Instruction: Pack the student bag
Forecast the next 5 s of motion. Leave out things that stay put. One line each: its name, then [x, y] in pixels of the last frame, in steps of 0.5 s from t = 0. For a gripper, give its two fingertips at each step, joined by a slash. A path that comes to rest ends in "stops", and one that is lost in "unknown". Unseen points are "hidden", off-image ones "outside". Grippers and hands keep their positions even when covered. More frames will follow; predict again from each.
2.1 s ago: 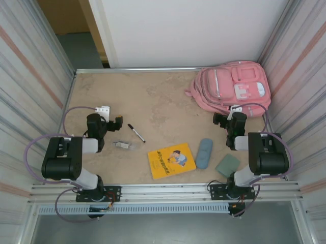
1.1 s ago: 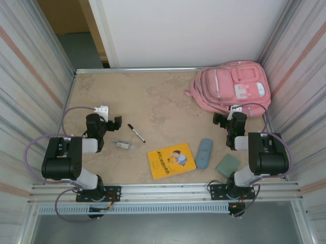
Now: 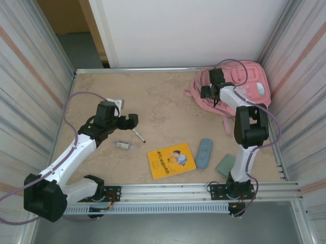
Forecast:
pink backpack: [230, 89] [230, 89] [229, 89] [192, 93] [169, 95] [168, 95] [168, 95] [168, 95] [167, 94] [167, 93] [169, 96]
robot's left gripper: [119, 116]/[136, 117] [123, 120]/[140, 122] [122, 122]/[139, 123] [127, 121]/[143, 121] [131, 117]/[147, 119] [143, 107]/[157, 109] [137, 123]/[149, 121] [143, 123]/[149, 121] [144, 120]/[144, 120] [143, 114]/[144, 114] [144, 113]/[144, 113]
robot's right gripper: [205, 94]/[218, 95] [206, 90]/[216, 90] [208, 92]/[209, 92] [175, 101]/[176, 100] [156, 108]/[161, 102] [197, 101]/[206, 101] [192, 115]/[199, 114] [191, 117]/[196, 116] [192, 117]/[192, 117] [182, 115]/[183, 115] [167, 122]/[168, 122]

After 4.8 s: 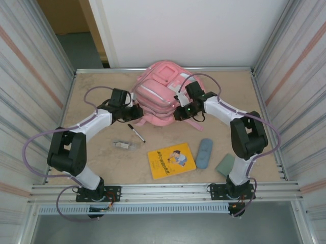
pink backpack: [168, 94] [171, 99] stops
robot's left gripper: [144, 113]/[144, 113] [143, 115]/[144, 115] [139, 116]/[147, 115] [166, 130]/[174, 132] [165, 130]/[174, 132] [167, 129]/[169, 130] [168, 128]/[169, 128] [168, 126]/[169, 126] [172, 125]/[172, 125] [161, 121]/[161, 121] [147, 121]/[147, 121]
robot's right gripper: [174, 118]/[174, 118] [162, 127]/[164, 127] [160, 129]/[165, 128] [183, 114]/[191, 113] [191, 111]/[199, 111] [192, 110]/[199, 111] [186, 114]/[194, 114] [180, 123]/[187, 115] [176, 124]/[178, 116] [178, 120]/[178, 120] [180, 122]/[180, 116]

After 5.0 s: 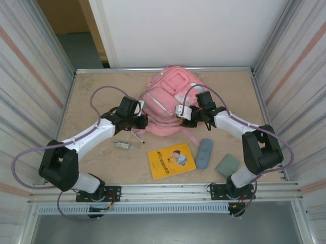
pink backpack: [173, 101] [180, 105] [180, 105] [179, 105] [179, 104] [179, 104] [179, 104] [179, 104] [179, 104] [179, 102] [170, 99]
robot's left gripper: [148, 121]/[148, 121] [161, 124]/[161, 124] [161, 124]/[161, 124] [148, 122]/[148, 122] [154, 124]/[160, 126] [160, 128]/[164, 128] [165, 128]/[167, 128] [163, 129]/[165, 129] [164, 129]/[164, 129] [149, 121]/[150, 121] [165, 126]/[165, 126]
robot's right gripper: [178, 122]/[179, 116] [168, 130]/[168, 122] [173, 132]/[173, 129] [174, 126]/[174, 126] [174, 119]/[174, 118] [174, 121]/[174, 120] [174, 120]/[174, 120] [173, 121]/[173, 121] [174, 121]/[174, 121] [177, 121]/[177, 121] [186, 113]/[186, 111]

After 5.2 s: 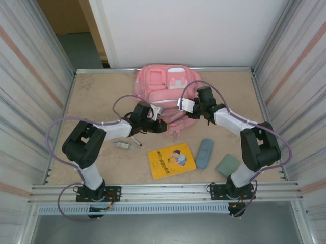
pink backpack: [167, 98] [164, 98] [165, 98] [165, 98] [166, 98] [168, 99] [171, 100] [173, 99] [175, 99] [172, 100] [169, 101]
robot's left gripper: [170, 128]/[170, 128] [172, 125]/[172, 125] [173, 125]/[173, 125] [175, 125]/[175, 125] [165, 126]/[165, 126] [165, 125]/[165, 125] [177, 127]/[177, 127] [164, 123]/[164, 123] [154, 116]/[154, 116] [144, 114]/[148, 114] [138, 109]/[147, 110]
robot's right gripper: [185, 111]/[187, 105] [189, 106]/[206, 98] [180, 118]/[190, 132] [175, 118]/[180, 128] [185, 118]/[186, 121] [188, 113]/[195, 128] [181, 121]/[184, 129] [193, 117]/[193, 117] [198, 115]/[198, 115] [190, 117]/[190, 117] [180, 117]/[180, 117]

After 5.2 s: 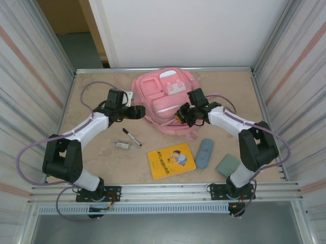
blue glasses case: [204, 154] [204, 154] [204, 154] [204, 154] [204, 154] [204, 154] [204, 154] [208, 148] stops
robot's left gripper: [134, 110]/[145, 111] [138, 114]/[148, 114] [139, 112]/[149, 113] [141, 114]/[149, 114] [149, 123]/[159, 127] [162, 139]/[171, 145] [165, 147]/[173, 152] [161, 156]/[170, 159] [156, 162]/[165, 161] [156, 161]/[165, 159] [155, 159]/[163, 155]
robot's right gripper: [175, 117]/[176, 119] [166, 116]/[168, 117] [161, 90]/[161, 91] [161, 100]/[162, 100] [166, 126]/[174, 127] [179, 160]/[189, 159] [181, 177]/[194, 175] [179, 167]/[191, 165] [177, 160]/[187, 161] [181, 168]/[186, 169] [179, 164]/[181, 165]

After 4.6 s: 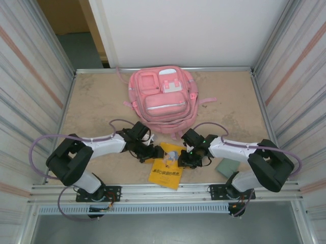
yellow book: [169, 166] [167, 163] [166, 162] [166, 161] [167, 158] [167, 156] [164, 150] [156, 126] [151, 102] [154, 97] [156, 92]
robot's left gripper: [156, 161]/[165, 159] [155, 159]/[163, 155] [153, 156]/[159, 152] [155, 157]/[159, 153] [156, 155]/[160, 151] [165, 156]/[168, 154] [163, 155]/[165, 154] [155, 126]/[156, 125] [144, 96]/[145, 95] [149, 94]/[149, 93] [155, 94]/[155, 93]
robot's right gripper: [180, 168]/[183, 168] [179, 164]/[182, 165] [177, 162]/[179, 162] [178, 162]/[180, 163] [179, 162]/[181, 162] [175, 160]/[177, 161] [174, 157]/[178, 158] [171, 135]/[184, 133] [170, 111]/[182, 118] [162, 102]/[166, 112] [165, 96]/[166, 102]

